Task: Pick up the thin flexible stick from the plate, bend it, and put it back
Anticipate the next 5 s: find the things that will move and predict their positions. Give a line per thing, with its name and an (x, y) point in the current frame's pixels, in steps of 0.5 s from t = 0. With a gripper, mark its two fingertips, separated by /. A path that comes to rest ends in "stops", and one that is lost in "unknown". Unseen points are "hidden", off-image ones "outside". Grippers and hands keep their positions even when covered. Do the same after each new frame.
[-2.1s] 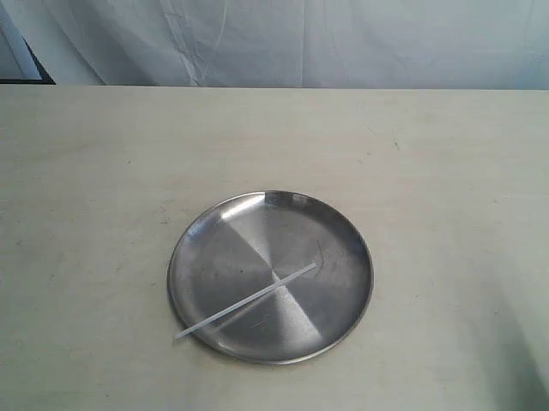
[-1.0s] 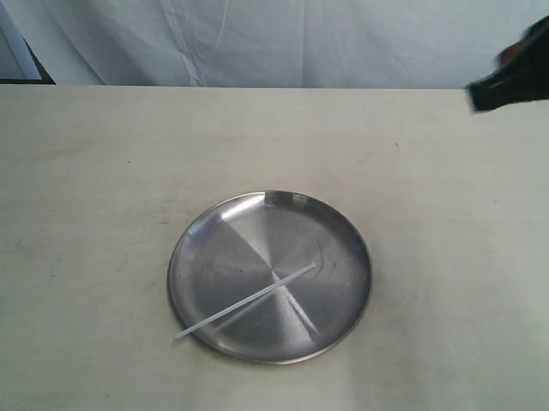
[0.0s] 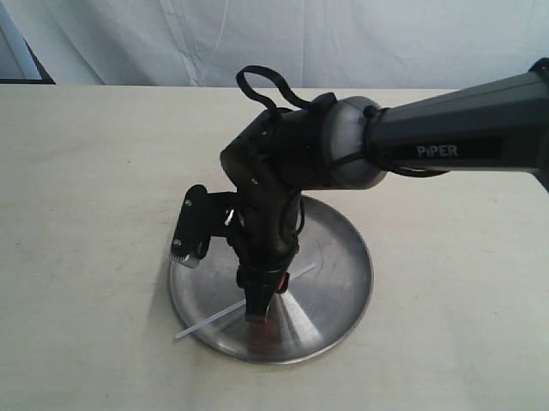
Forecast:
thin translucent glow stick: (245, 301) (248, 278) (250, 256) (249, 250) (230, 253) (215, 241) (174, 241) (155, 228) (145, 225) (127, 204) (121, 188)
robot's left gripper: outside outside outside outside outside (29, 165)/(51, 158) (92, 172)/(102, 178) (112, 167)/(111, 154) (117, 137)/(112, 118) (150, 132)/(155, 129) (155, 125)/(156, 125)
robot's right gripper: (272, 287)/(277, 249) (278, 301)/(282, 264) (276, 276)/(276, 272) (270, 269)/(272, 265) (258, 287)/(262, 283) (234, 272)/(238, 269) (187, 279)/(191, 275) (168, 272)/(173, 268) (155, 268)/(160, 264) (124, 246)/(130, 243) (123, 256)/(129, 252)

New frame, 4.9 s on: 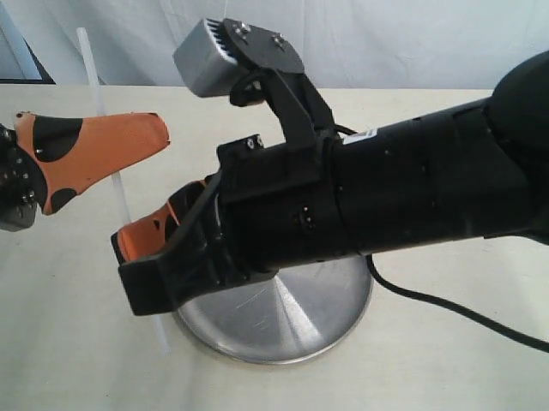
thin translucent glow stick: (122, 190) (117, 180) (118, 174) (124, 184) (119, 197) (141, 201) (170, 201) (176, 212) (161, 237) (163, 204) (152, 228)
robot's left gripper: (156, 126)/(156, 126) (153, 120)/(153, 120) (150, 113)/(151, 113) (144, 119)/(147, 119) (126, 84)/(133, 82) (162, 69)/(163, 70) (182, 93)/(183, 95) (220, 102)/(221, 103) (211, 155)/(212, 156) (219, 87)/(220, 87) (211, 149)/(212, 150)
robot's right gripper: (121, 255)/(127, 252) (128, 273)/(151, 254) (123, 294)/(163, 272) (134, 293)/(137, 291) (126, 326)/(129, 324) (145, 290)/(148, 288) (202, 298)/(205, 296) (239, 310)/(241, 308) (203, 274)/(205, 272) (223, 299)/(225, 297) (205, 271)/(207, 270)

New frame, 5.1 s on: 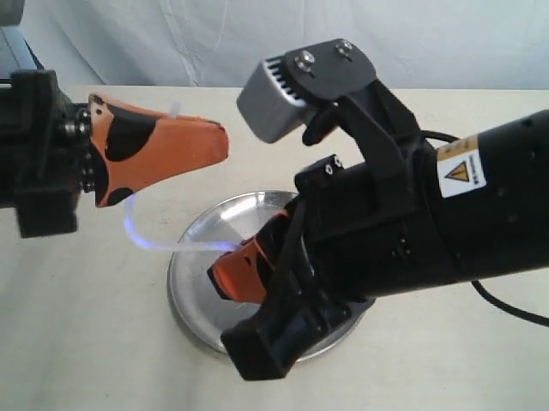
thin translucent glow stick: (150, 233) (145, 190) (149, 185) (168, 199) (223, 231) (264, 259) (269, 262) stops
robot's left gripper: (221, 143)/(222, 144) (210, 85)/(211, 86) (219, 59)/(220, 60) (189, 69)/(213, 93) outside/(164, 10) outside outside outside outside stops
robot's right gripper: (219, 273)/(221, 271) (171, 293)/(173, 291) (199, 287)/(201, 285) (217, 276)/(219, 275) (303, 260)/(304, 259) (302, 277)/(312, 266) (344, 184)/(345, 184) (402, 124)/(403, 124) outside outside outside

